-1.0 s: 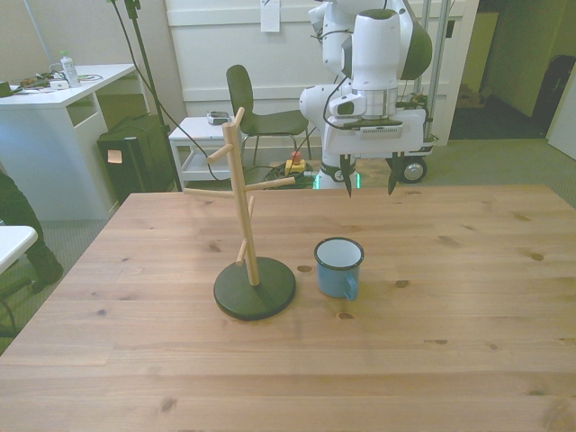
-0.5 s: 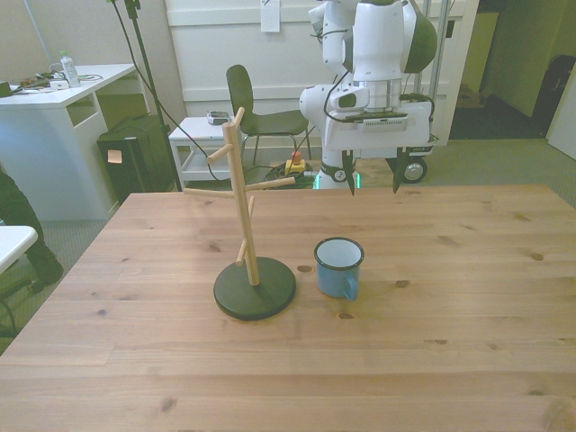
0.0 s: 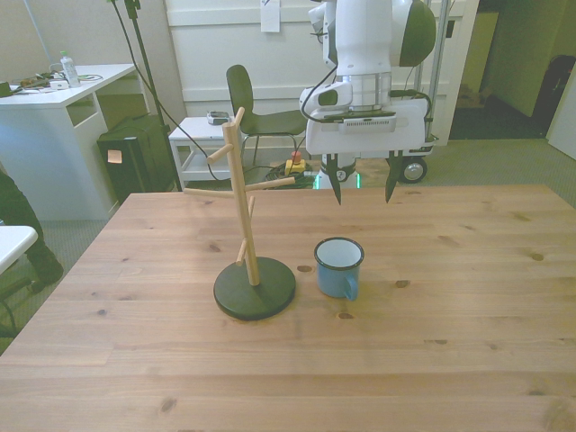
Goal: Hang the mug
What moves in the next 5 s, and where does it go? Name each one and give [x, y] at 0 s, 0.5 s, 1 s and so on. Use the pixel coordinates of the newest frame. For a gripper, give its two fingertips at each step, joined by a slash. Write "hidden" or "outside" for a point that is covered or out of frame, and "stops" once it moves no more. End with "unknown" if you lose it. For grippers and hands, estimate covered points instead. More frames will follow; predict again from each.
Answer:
blue enamel mug: [339, 268] [339, 268] [339, 268] [339, 268] [339, 268] [339, 268] [340, 267] [345, 266] [347, 266] [351, 253] [352, 221]
gripper: [342, 199]/[384, 197] [336, 220]/[380, 219] [332, 234]/[376, 234] [336, 250]/[381, 251] [347, 260]/[391, 261] [352, 266]/[395, 268] [354, 268]/[389, 269] [362, 267]/[376, 268] [367, 267]/[368, 267] [369, 263]/[369, 263] [380, 206]/[380, 206]

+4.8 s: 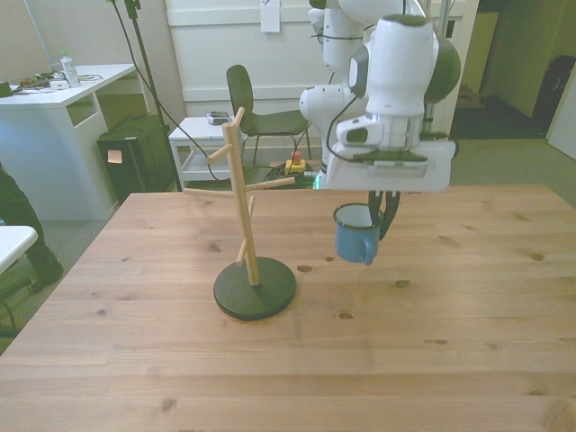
blue enamel mug: [357, 233] [345, 202] [333, 170] [319, 165] [305, 166] [295, 165] [280, 163] [274, 177] [271, 196] [268, 211] [268, 211]
gripper: [377, 239]/[377, 239] [370, 180]/[370, 180] [355, 164]/[355, 164] [343, 164]/[343, 164] [330, 166]/[330, 166] [321, 166]/[321, 166] [305, 163]/[305, 163] [289, 166]/[289, 166] [285, 169]/[285, 169] [282, 170]/[291, 169] [327, 173]/[357, 170]

